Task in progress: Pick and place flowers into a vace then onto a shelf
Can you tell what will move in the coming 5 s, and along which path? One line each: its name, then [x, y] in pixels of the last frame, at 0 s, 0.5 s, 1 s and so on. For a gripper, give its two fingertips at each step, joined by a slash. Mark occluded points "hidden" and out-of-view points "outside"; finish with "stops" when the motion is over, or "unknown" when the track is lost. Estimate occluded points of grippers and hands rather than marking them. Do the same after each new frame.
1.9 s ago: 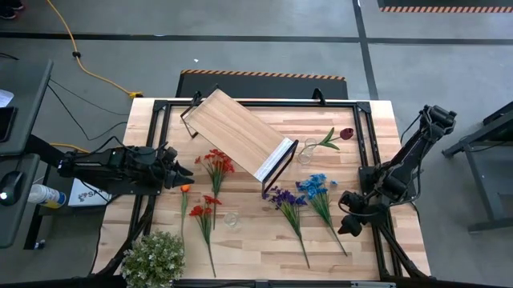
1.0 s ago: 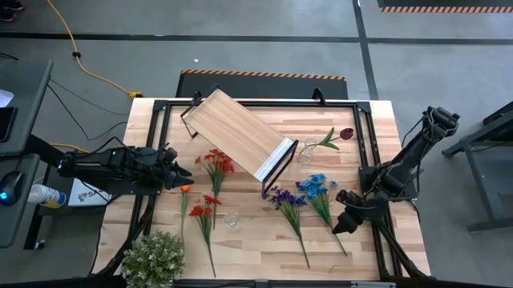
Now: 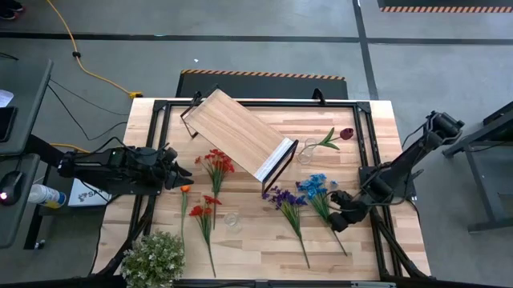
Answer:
blue flower bunch: [319, 202] [319, 202] [319, 201] [320, 201] [320, 201] [321, 200] [334, 194] [354, 186] [358, 181] [349, 179] [341, 171]
robot's right gripper: [332, 230]/[336, 228] [328, 232]/[333, 229] [329, 231]/[334, 229] [331, 226]/[334, 225] [333, 225]/[333, 224] [335, 227]/[335, 227] [344, 220]/[344, 220] [374, 209]/[374, 209] [387, 211]/[387, 211] [383, 214]/[383, 214] [358, 207]/[358, 207]

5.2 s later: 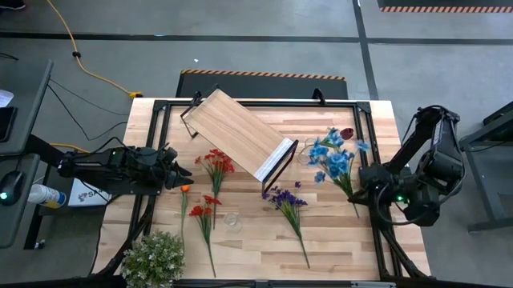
blue flower bunch: [337, 164] [367, 124] [391, 94] [409, 75] [426, 57] [436, 43] [464, 35] [446, 62] [429, 72] [424, 75] [414, 77]
robot's right gripper: [350, 199]/[350, 199] [352, 164]/[352, 164] [367, 128]/[367, 128] [377, 103]/[377, 103] [382, 93]/[382, 93] [387, 85]/[387, 85] [406, 66]/[406, 66] [390, 87]/[390, 87] [379, 98]/[379, 98] [379, 89]/[379, 89] [372, 92]/[372, 92]

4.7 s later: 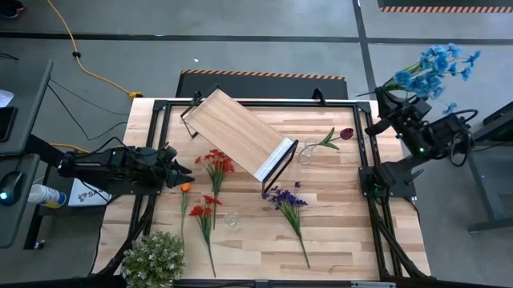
blue flower bunch: [422, 76] [410, 78] [398, 80] [388, 80] [377, 80] [364, 80] [354, 74] [358, 67] [358, 60] [353, 60] [340, 67]
robot's right gripper: [377, 89]/[377, 89] [366, 99]/[366, 99] [358, 105]/[358, 105] [352, 106]/[352, 106] [348, 108]/[348, 108] [334, 112]/[334, 112] [329, 106]/[329, 106] [330, 101]/[330, 101] [333, 95]/[333, 95] [327, 94]/[327, 94] [320, 103]/[320, 103]

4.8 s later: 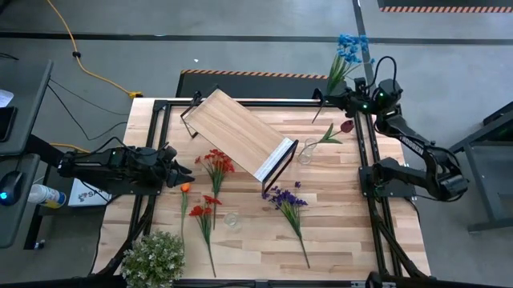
blue flower bunch: [345, 62] [333, 73] [324, 81] [319, 87] [315, 91] [315, 92] [315, 93] [318, 96] [321, 99] [320, 105] [317, 113]
dark red tulip: [330, 136] [329, 140] [328, 143] [327, 144] stops
robot's right gripper: [324, 96]/[324, 96] [315, 111]/[315, 111] [313, 115]/[313, 115] [310, 120]/[310, 120] [310, 122]/[310, 122] [311, 125]/[311, 124] [310, 125]/[311, 124] [311, 127]/[311, 125] [312, 130]/[312, 129] stops

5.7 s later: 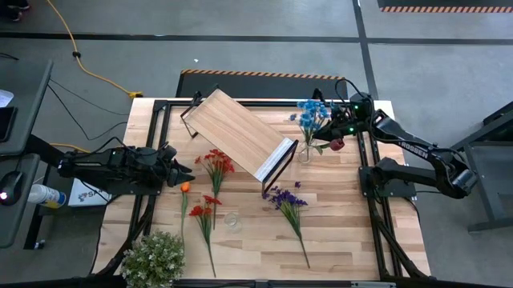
robot's right gripper: [312, 135]/[312, 133] [312, 137]/[312, 135] [315, 137]/[314, 135] [318, 135]/[317, 133] [325, 130]/[324, 127] [330, 129]/[329, 126] [331, 129]/[330, 126] [332, 131]/[330, 128] [331, 130]/[330, 127] [331, 129]/[330, 125] [332, 127]/[330, 121]

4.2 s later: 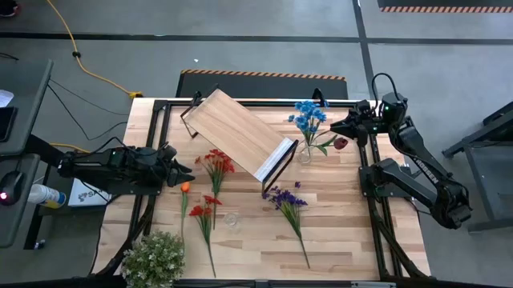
robot's right gripper: [331, 128]/[330, 125] [332, 129]/[329, 124] [334, 123]/[331, 117] [342, 118]/[337, 110] [358, 120]/[349, 110] [380, 134]/[369, 121] [421, 153]/[407, 135] [426, 163]/[415, 142] [415, 157]/[408, 138] [408, 168]/[403, 148] [397, 172]/[397, 151]

